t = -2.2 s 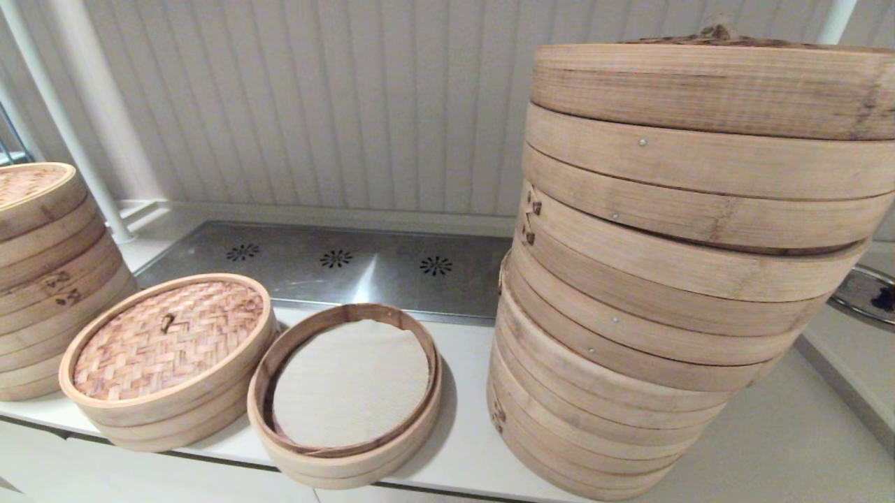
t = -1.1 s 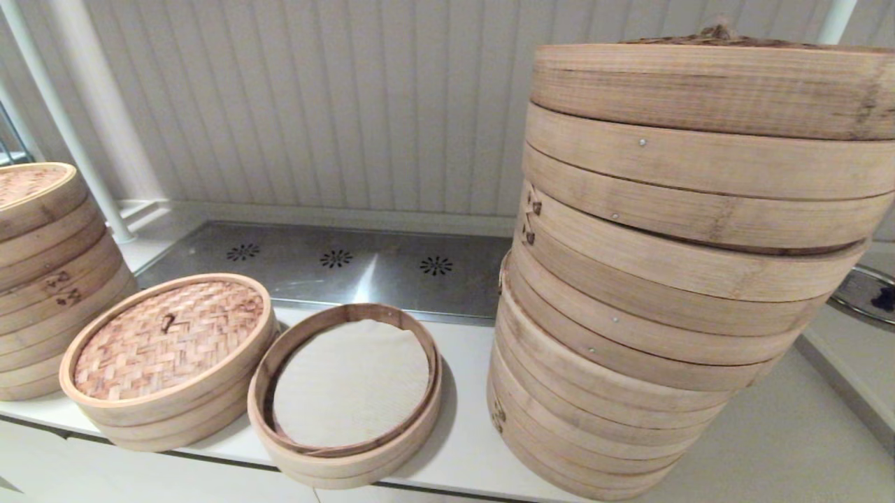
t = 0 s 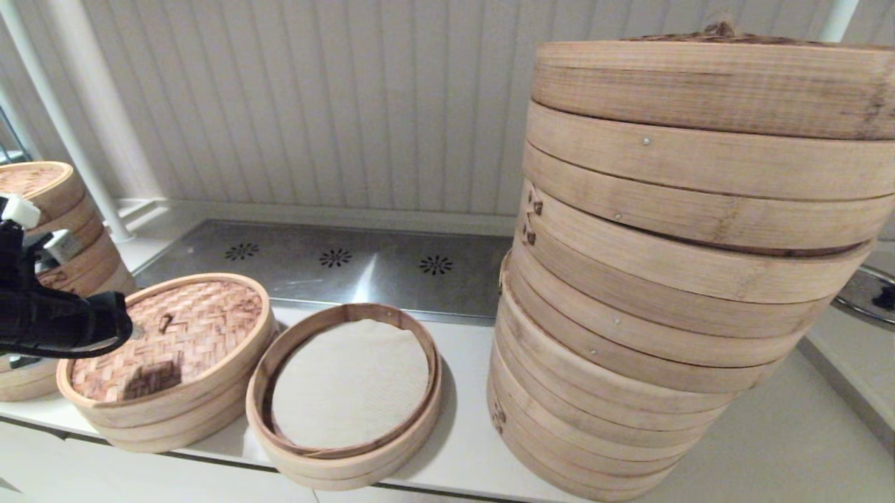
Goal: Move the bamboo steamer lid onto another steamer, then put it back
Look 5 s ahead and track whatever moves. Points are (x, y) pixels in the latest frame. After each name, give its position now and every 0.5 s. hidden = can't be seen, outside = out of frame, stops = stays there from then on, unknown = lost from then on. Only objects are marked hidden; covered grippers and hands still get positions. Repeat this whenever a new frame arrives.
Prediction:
robot's left gripper: (113, 337) (134, 322) (143, 323) (144, 319) (147, 313) (149, 316) (152, 321) (154, 315) (157, 314) (153, 302) (162, 313)

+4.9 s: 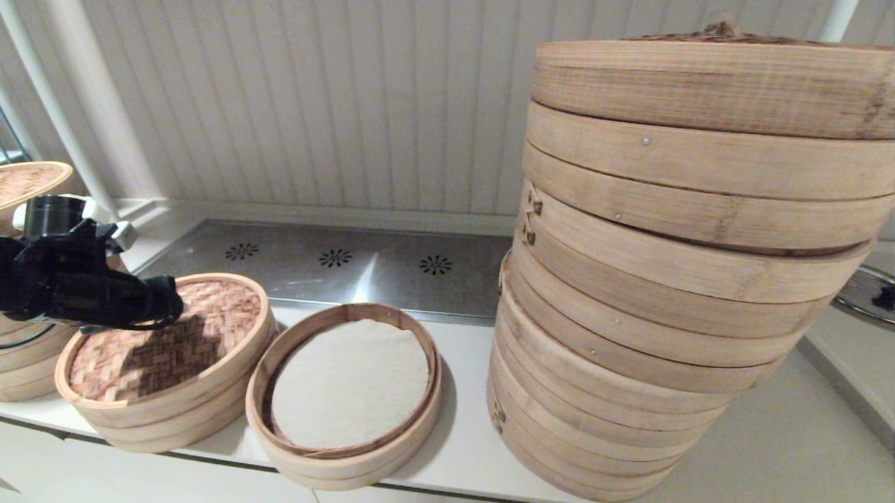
woven bamboo steamer lid: (166, 348) (166, 348) (166, 348) (166, 348) (162, 344) (155, 333) (173, 318) (221, 314) (285, 317) (319, 332) (334, 341)
robot's left gripper: (161, 312) (163, 318) (163, 320) (162, 322) (159, 316) (152, 302) (167, 284) (217, 278) (282, 285) (314, 300) (328, 306)

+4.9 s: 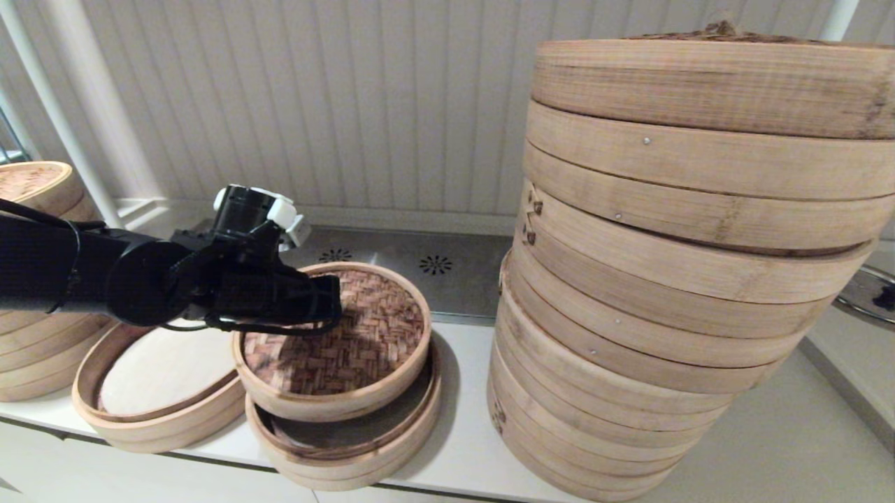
woven bamboo steamer lid: (331, 341) (341, 342) (346, 352) (345, 358) (341, 365) (340, 370) stops
robot's left gripper: (326, 306) (335, 308) (342, 318) (339, 323) (334, 327) (334, 331) (332, 336) (333, 337) (333, 334) (304, 305) (164, 312)

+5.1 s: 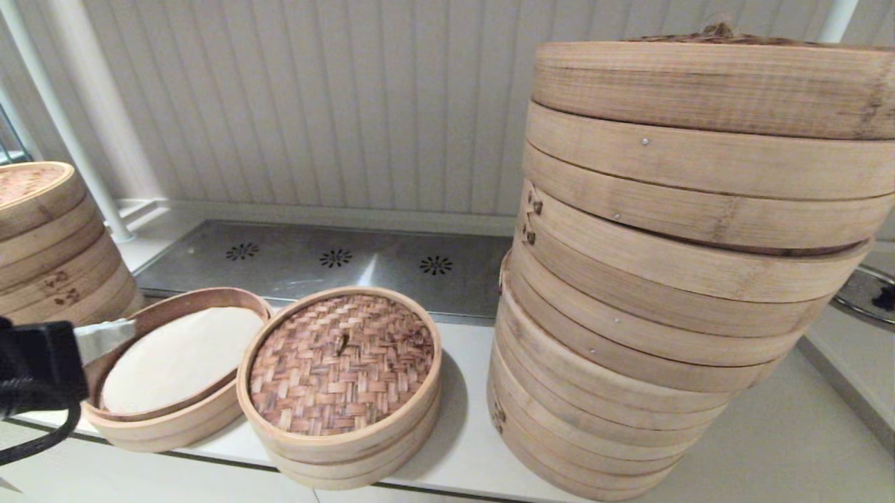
robot's left gripper: (99, 335) outside outside outside outside outside outside outside (104, 285) (276, 336) (298, 347)

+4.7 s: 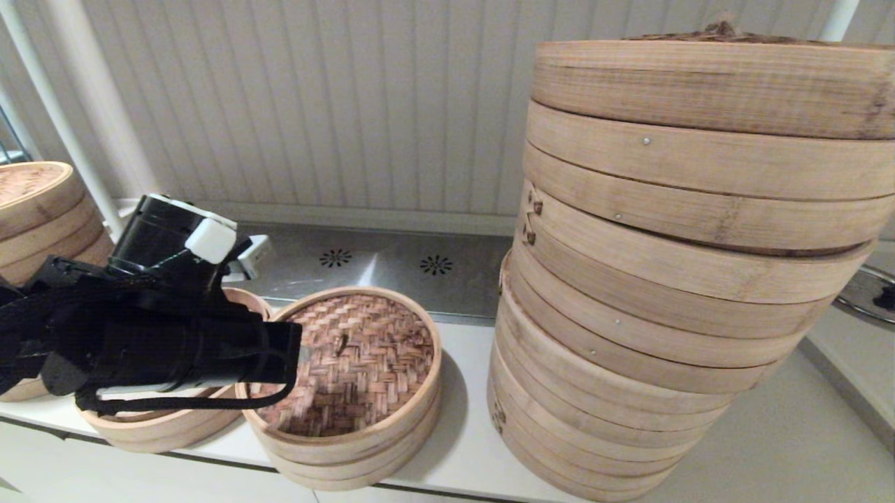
woven bamboo steamer lid: (340, 374) (340, 374) (340, 374) (340, 374) (340, 374) (340, 374) (340, 374) (340, 374) (336, 365) (305, 353) (227, 362)
robot's left gripper: (287, 349) (309, 342) (321, 336) (328, 332) (334, 333) (333, 337) (333, 336) (332, 340) (327, 324) (301, 309) (225, 316)

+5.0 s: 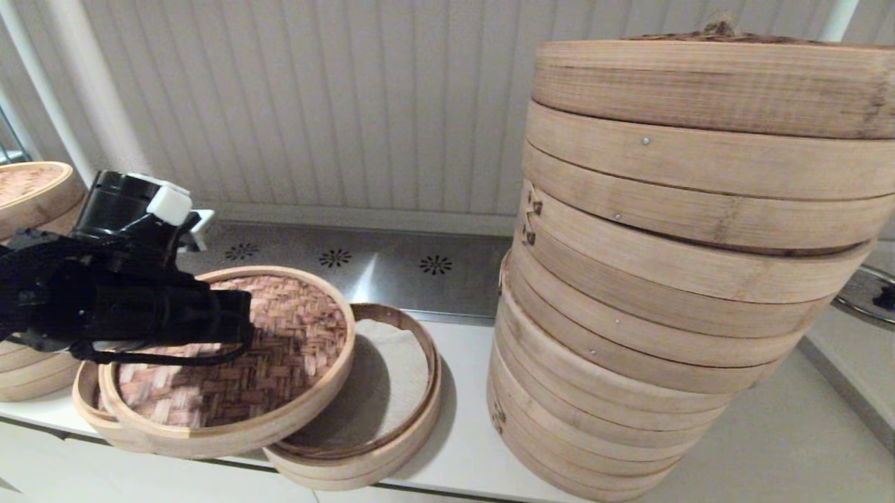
woven bamboo steamer lid: (227, 362) (187, 365) (165, 363) (152, 357) (152, 354) (160, 350) stops
robot's left gripper: (225, 316) (176, 328) (146, 321) (136, 321) (139, 321) (151, 322) (152, 323) (153, 318) (155, 322) (149, 318) (88, 290)

